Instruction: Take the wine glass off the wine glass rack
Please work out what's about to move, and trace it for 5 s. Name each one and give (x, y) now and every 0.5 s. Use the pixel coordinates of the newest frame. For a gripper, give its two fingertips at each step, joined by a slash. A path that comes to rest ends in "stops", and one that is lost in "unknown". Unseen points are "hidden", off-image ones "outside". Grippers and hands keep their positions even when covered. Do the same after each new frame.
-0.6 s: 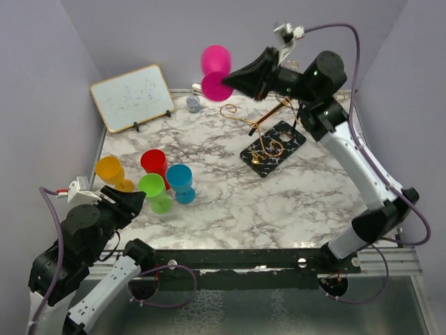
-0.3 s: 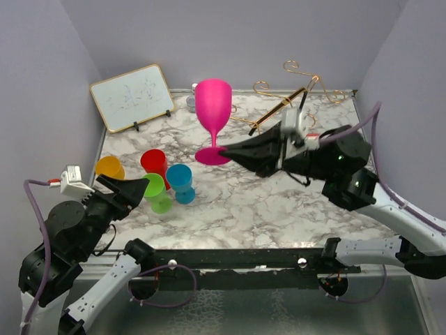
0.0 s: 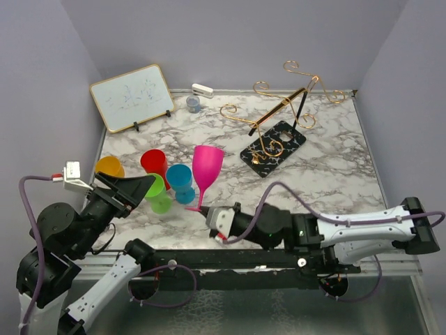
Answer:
magenta wine glass: (206, 172) (205, 163) (203, 158) (201, 174) (183, 186) (170, 191) (169, 195) (168, 196) (168, 196) (170, 195) (172, 194)
robot's left gripper: (146, 184)/(154, 176) (170, 195)/(176, 187) (177, 195)/(182, 188) (182, 192)/(182, 192) (159, 196)/(159, 196) (144, 205)/(144, 205) stops
robot's right gripper: (200, 205)/(200, 203) (190, 194)/(190, 193) (182, 196)/(183, 195) (183, 207)/(184, 206) (204, 219)/(211, 209) (231, 143)/(243, 134) (203, 156)/(206, 145) (195, 175)/(197, 164) (191, 176)/(193, 168) (191, 175)/(194, 167) (197, 172)/(199, 163)

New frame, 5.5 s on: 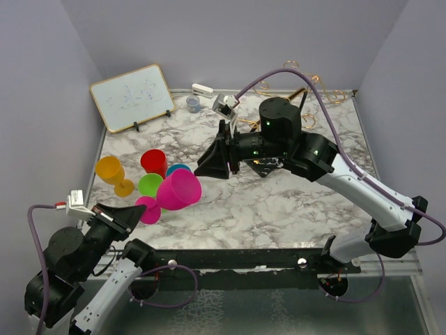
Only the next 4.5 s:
magenta wine glass: (173, 193) (174, 192) (176, 195) (183, 198) (187, 207) (178, 205) stops
robot's left gripper: (144, 206)/(144, 205) (145, 204)/(145, 203) (142, 208)/(149, 202) (116, 214)/(125, 206) (122, 214)/(132, 206) (125, 216)/(134, 208) (126, 216)/(135, 208) (127, 215)/(137, 207) (129, 214)/(138, 206) (133, 206)/(147, 197)
robot's right gripper: (195, 172)/(197, 164) (188, 179)/(189, 177) (186, 182)/(187, 181) (199, 177)/(199, 176) (195, 193)/(195, 192) (182, 194)/(183, 192) (181, 191)/(182, 190) (180, 193)/(184, 188) (189, 188)/(199, 173) (228, 201)/(241, 184)

